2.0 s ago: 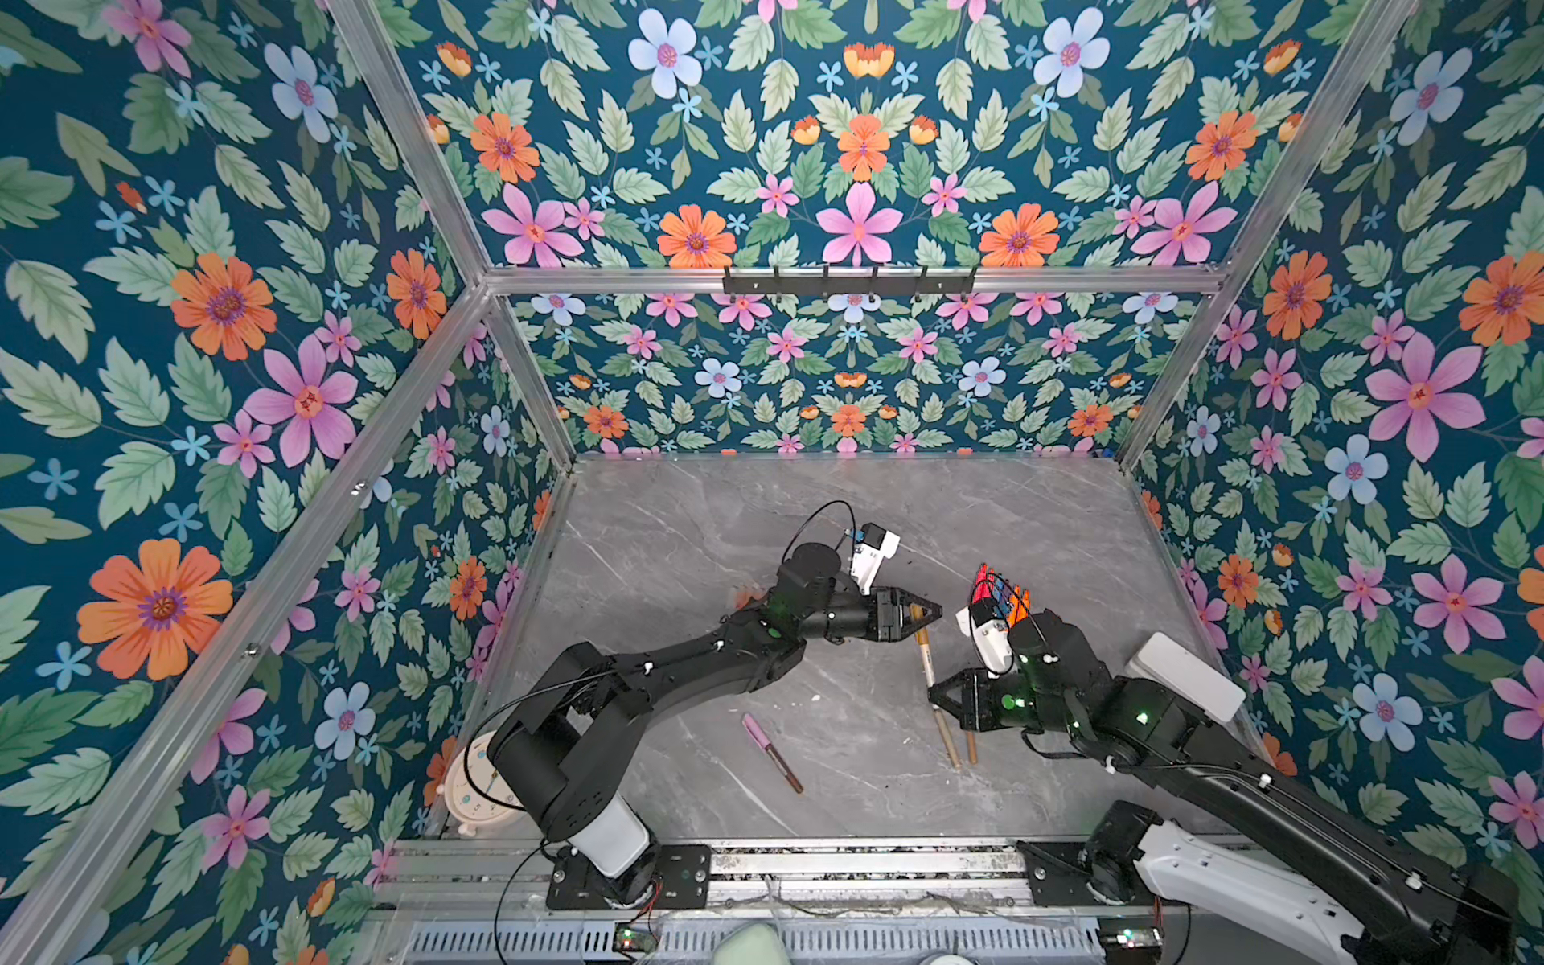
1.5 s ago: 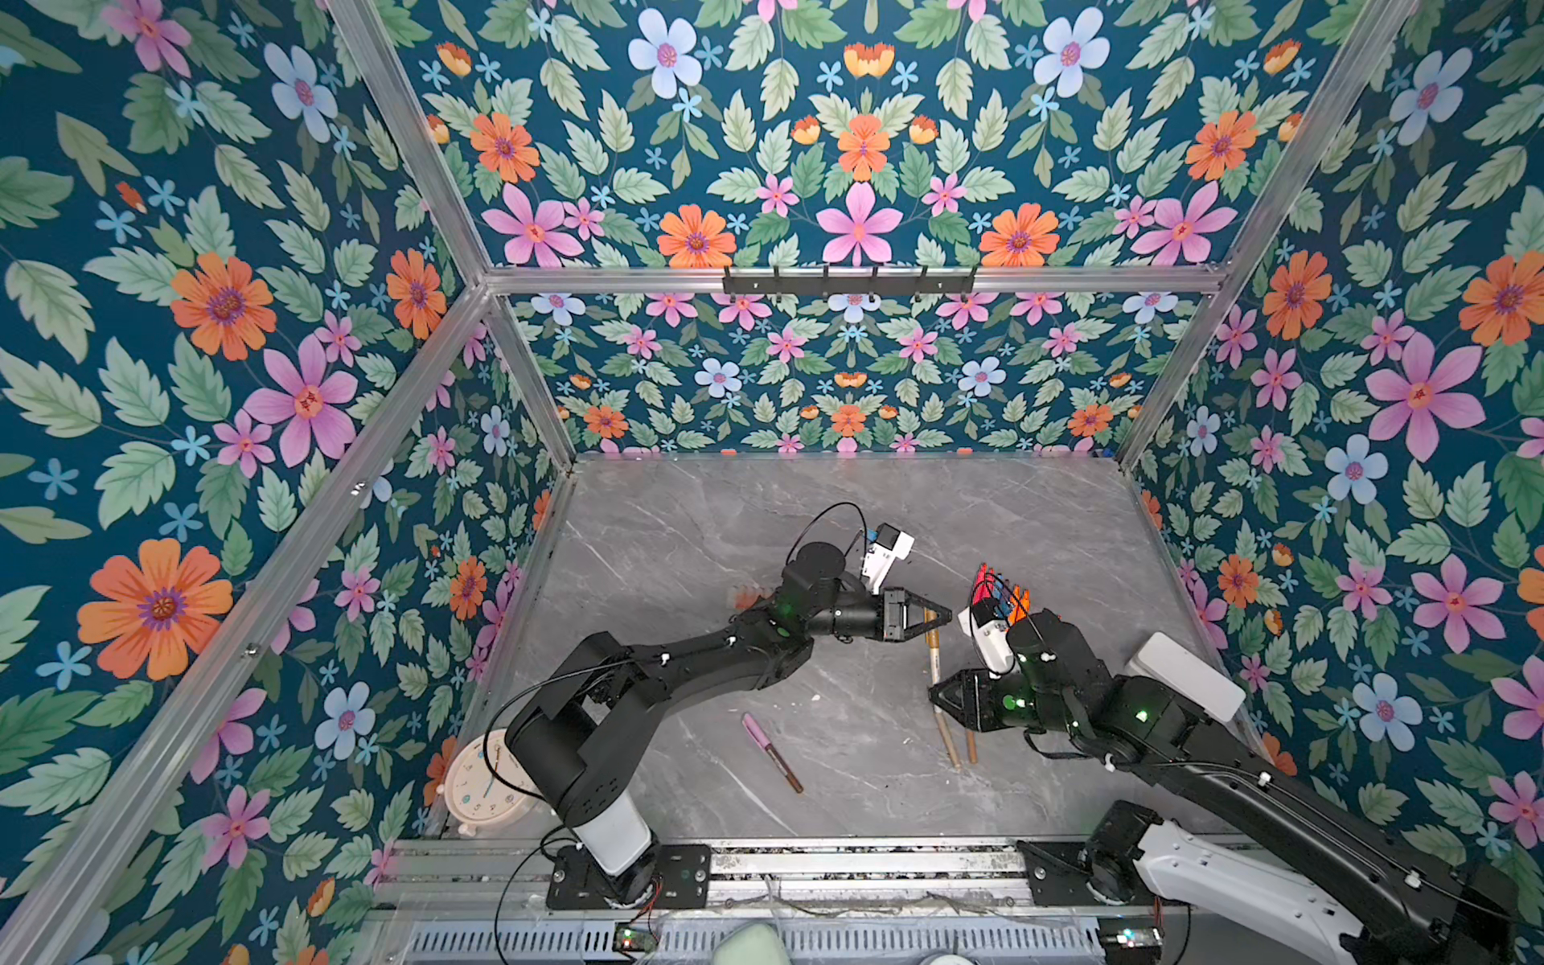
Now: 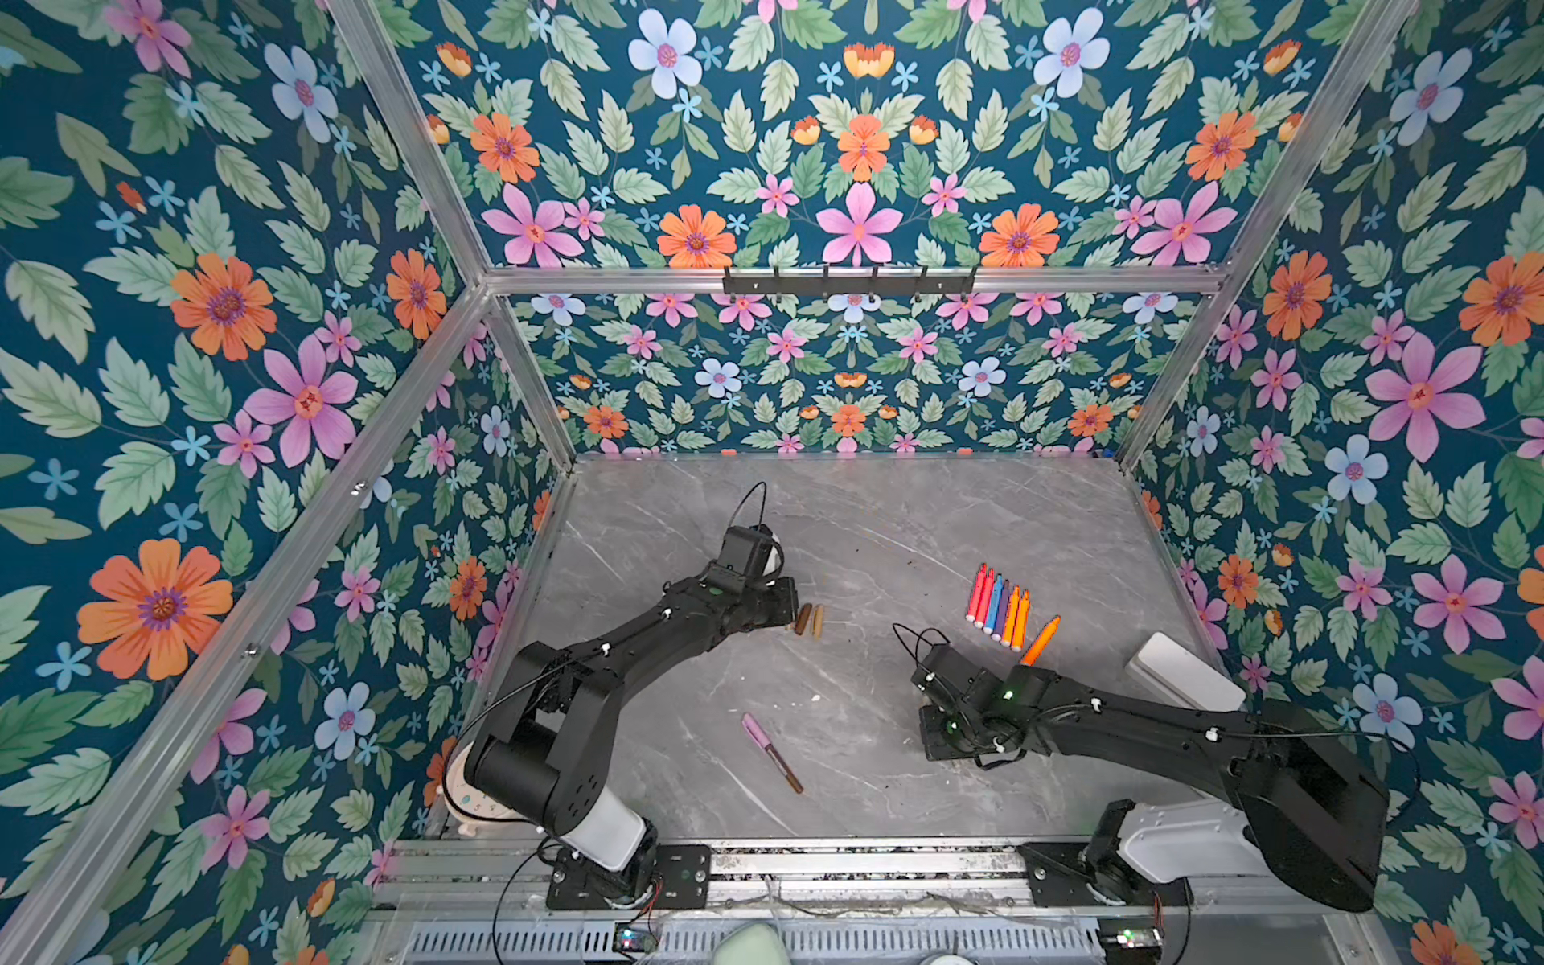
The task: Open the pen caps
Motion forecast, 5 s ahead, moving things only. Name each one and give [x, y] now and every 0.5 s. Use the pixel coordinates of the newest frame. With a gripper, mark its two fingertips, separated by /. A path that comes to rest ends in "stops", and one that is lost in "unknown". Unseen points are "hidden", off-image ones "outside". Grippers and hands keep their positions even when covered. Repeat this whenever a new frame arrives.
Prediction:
pink pen cap: [755, 731] [755, 731] [755, 731] [755, 731] hidden hidden hidden hidden hidden [919, 637] [922, 638]
brown pen body: [779, 762] [779, 762] [779, 762] [779, 762] hidden hidden hidden hidden hidden [931, 678] [933, 679]
robot's left gripper: [792, 605]/[797, 605] [774, 625]/[780, 624] [771, 625]/[786, 624] [769, 607]/[785, 607] [719, 563]/[741, 560] [711, 568]/[733, 564] [712, 569]/[734, 566] [716, 570]/[737, 567] [792, 596]/[816, 593] [867, 604]/[888, 602] [916, 617]/[928, 611]
robot's right gripper: [931, 740]/[937, 739] [936, 740]/[962, 736] [934, 732]/[963, 726] [900, 740]/[927, 730] [766, 790]/[789, 773] [775, 785]/[798, 767] [791, 779]/[814, 761] [799, 770]/[804, 767] [891, 726]/[896, 724] [923, 707]/[927, 707] [934, 705]/[939, 704]

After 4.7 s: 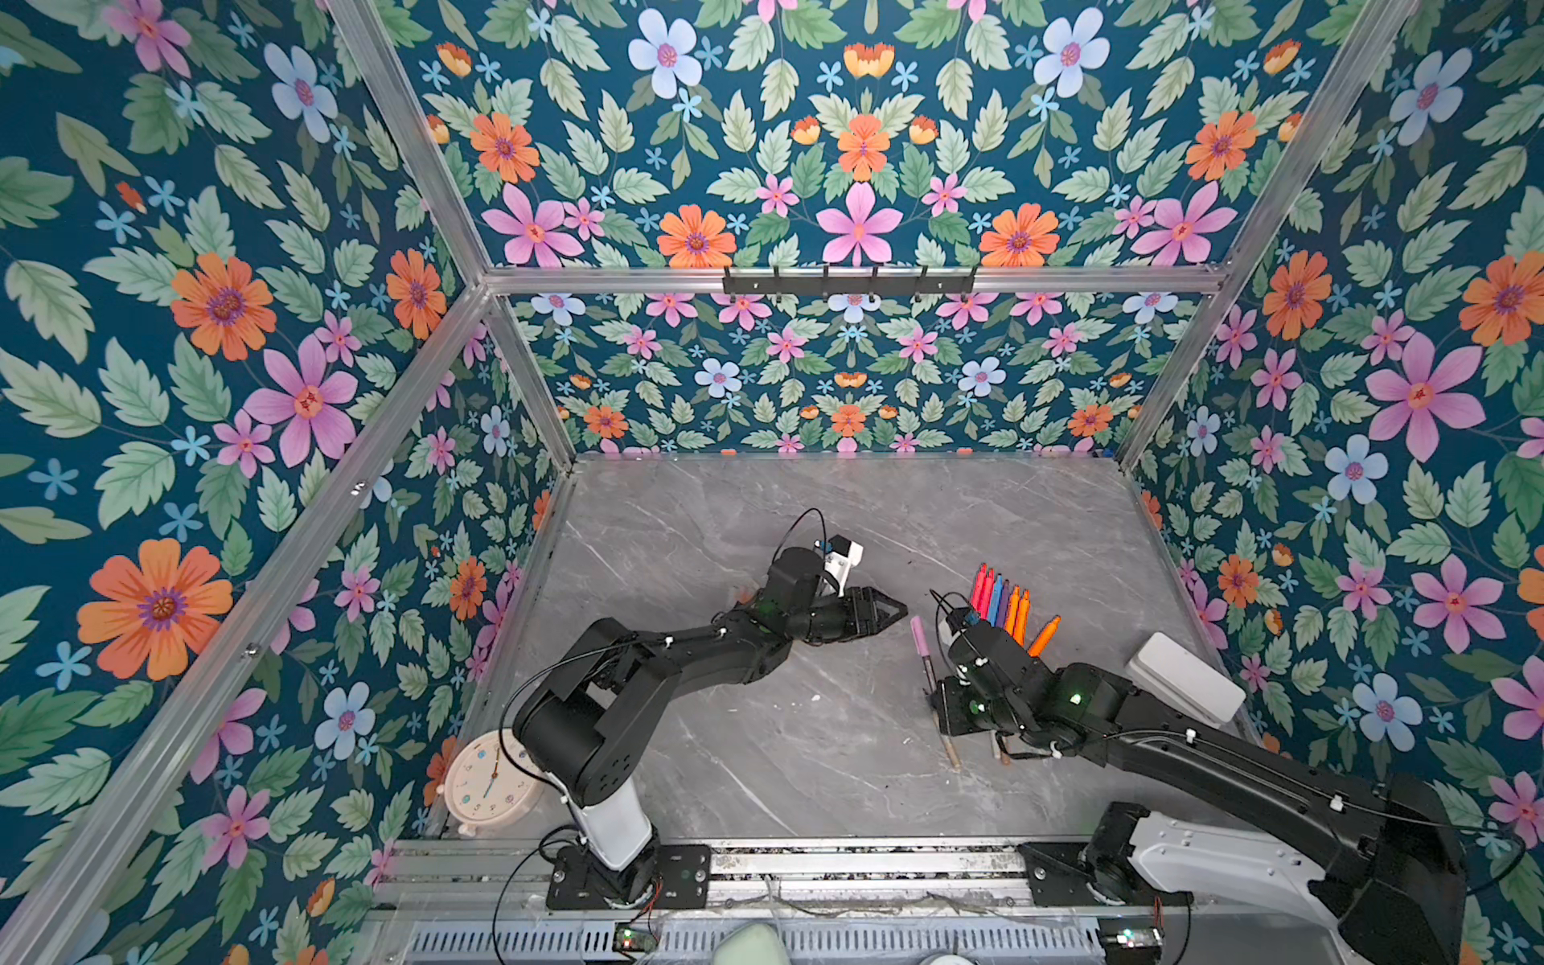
pink pen cap: [919, 637] [924, 639] [929, 639] [936, 634] [942, 634] [916, 546] hidden hidden hidden hidden hidden
brown pen body: [931, 678] [934, 680] [938, 678] [945, 675] [950, 675] hidden hidden [965, 719] stops
robot's left gripper: [890, 617]/[907, 612] [921, 618]/[933, 612] [933, 628]/[941, 624] [940, 631]/[942, 631] [950, 637]/[952, 637] [921, 534]/[923, 533] [839, 567]/[843, 567] [786, 597]/[791, 598] [773, 609]/[777, 609] [758, 631]/[770, 632] [757, 628]/[775, 630]
robot's right gripper: [933, 701]/[938, 700] [935, 705]/[940, 705] [938, 696]/[942, 695] [942, 695]/[949, 694] [943, 694]/[947, 694] [924, 718]/[931, 717] [961, 726]/[968, 725] [962, 727]/[978, 726] [969, 723]/[989, 722] stops

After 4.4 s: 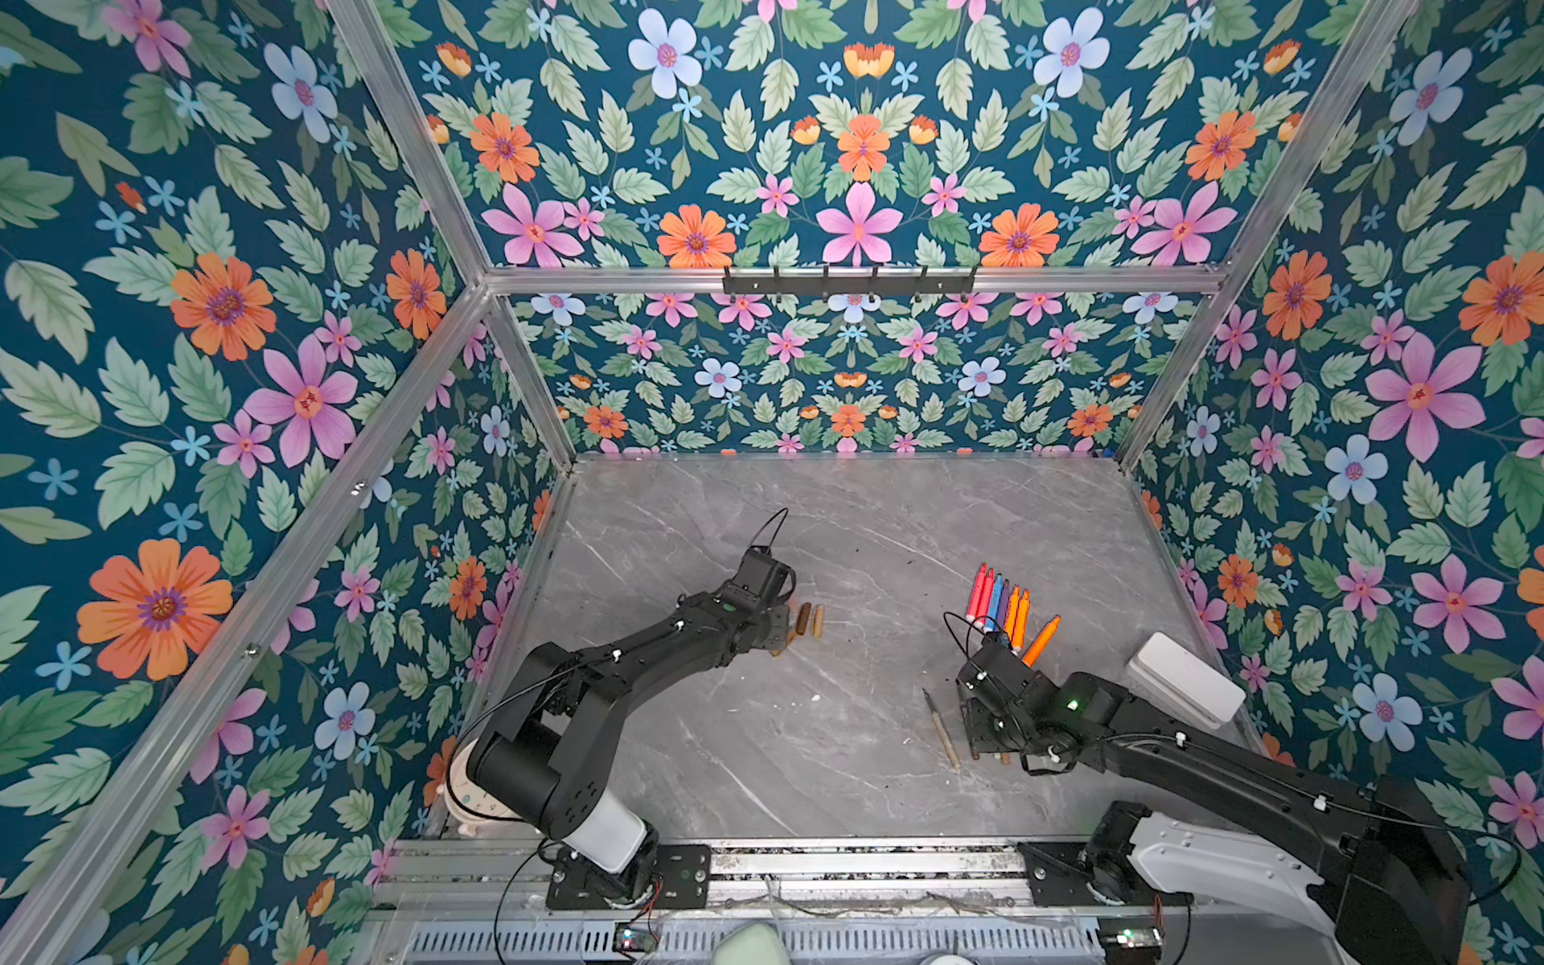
robot's left gripper: [763, 626]/[768, 626] [756, 630]/[774, 631] [744, 617]/[790, 620] [694, 583]/[754, 576] [655, 607]/[717, 594] [628, 605]/[694, 590] [610, 606]/[673, 591] [594, 607]/[655, 588] [587, 584]/[647, 570] [610, 579]/[670, 574] [612, 582]/[670, 577]
robot's right gripper: [971, 724]/[992, 724] [971, 724]/[992, 724] [970, 721]/[991, 720] [985, 650]/[1054, 650] [1033, 609]/[1108, 615] [1090, 617]/[1153, 650] [1041, 606]/[1103, 617] [1032, 580]/[1094, 586] [1045, 573]/[1106, 585] [1032, 583]/[1090, 588] [1028, 586]/[1085, 590]

